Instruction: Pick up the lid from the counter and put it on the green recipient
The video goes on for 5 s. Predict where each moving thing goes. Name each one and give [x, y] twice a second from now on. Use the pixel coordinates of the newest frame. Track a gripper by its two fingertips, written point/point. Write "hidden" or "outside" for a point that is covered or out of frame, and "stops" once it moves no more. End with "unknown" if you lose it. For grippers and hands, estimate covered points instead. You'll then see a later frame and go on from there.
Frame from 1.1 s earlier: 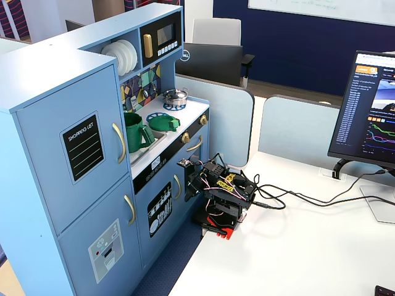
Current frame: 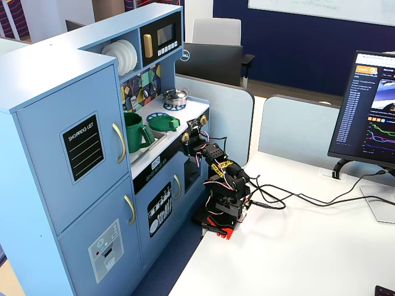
green lid: [164, 123] [164, 123] [164, 123] [162, 123] [154, 99] [138, 103] [130, 109] [129, 113] [131, 117] stops
black robot gripper: [183, 154]/[185, 152] [167, 134]/[170, 132] [163, 126]/[170, 121] [165, 125]/[169, 121] [159, 102]/[162, 99] [143, 105]/[147, 102] [135, 110]/[139, 107] [134, 114]/[139, 110] [135, 119]/[141, 113] [137, 116]/[149, 107] [150, 139]/[160, 131]

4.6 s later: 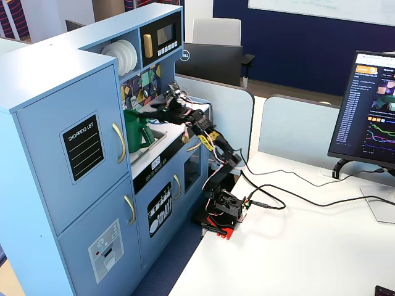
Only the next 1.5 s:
black robot gripper: [138, 116]/[150, 106] [153, 145]/[162, 138] [169, 173]/[174, 169] [185, 202]/[186, 201]

